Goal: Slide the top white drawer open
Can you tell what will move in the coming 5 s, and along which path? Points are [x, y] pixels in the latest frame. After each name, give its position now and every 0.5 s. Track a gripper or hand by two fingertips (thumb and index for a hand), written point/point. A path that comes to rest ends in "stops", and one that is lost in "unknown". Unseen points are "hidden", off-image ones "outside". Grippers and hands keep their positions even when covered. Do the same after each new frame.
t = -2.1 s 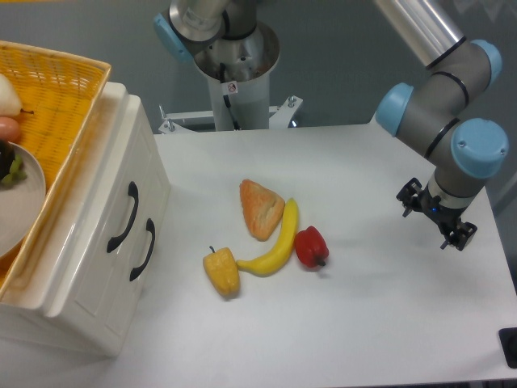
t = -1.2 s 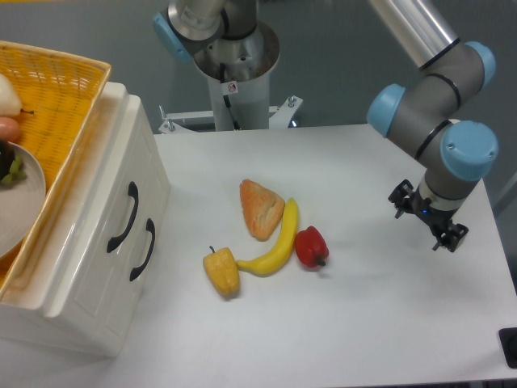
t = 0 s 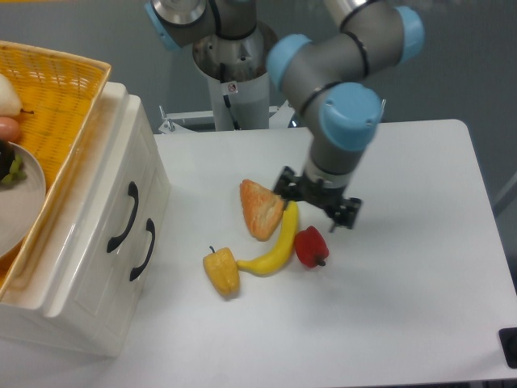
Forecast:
gripper: [323, 227]/[280, 207] [253, 223]/[209, 203] [211, 223]/[166, 201] [192, 224]/[147, 203] [181, 225]/[134, 204] [174, 228]/[128, 209] [170, 234]/[123, 216] [170, 234]/[126, 216] [160, 231]/[123, 216] [150, 230]/[124, 218] [147, 227]/[121, 216]

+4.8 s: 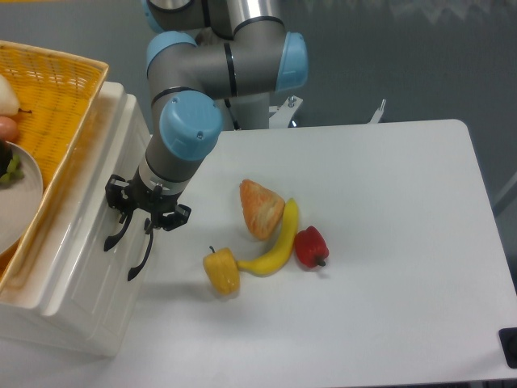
top white drawer: [52, 209] [44, 207] [44, 207] [47, 208] [50, 209] [57, 212] [65, 216] [71, 218] [80, 221] [96, 223] [113, 224]
human hand: outside outside outside [3, 351]/[0, 356] [11, 357]/[2, 347] outside outside outside outside [23, 354]/[1, 329] outside
gripper: [149, 229]/[123, 218] [144, 225]/[116, 213] [141, 224]/[117, 214] [137, 223]/[121, 216] [133, 221]/[125, 217] [141, 224]/[134, 221] [149, 229]/[142, 226] [150, 235]/[143, 231] [167, 235]/[160, 232] [183, 237]/[176, 234] [200, 239]/[193, 236]

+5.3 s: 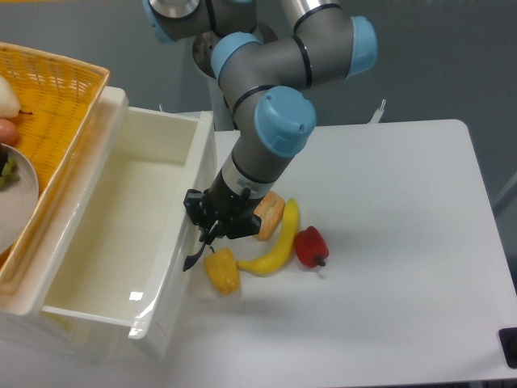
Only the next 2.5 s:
top white drawer: [121, 226] [133, 226] stops
gripper: [208, 240]/[201, 237] [222, 241]/[215, 238] [232, 243]/[217, 236] [241, 244]/[214, 234] [252, 245]/[223, 234] [282, 245]/[239, 228]

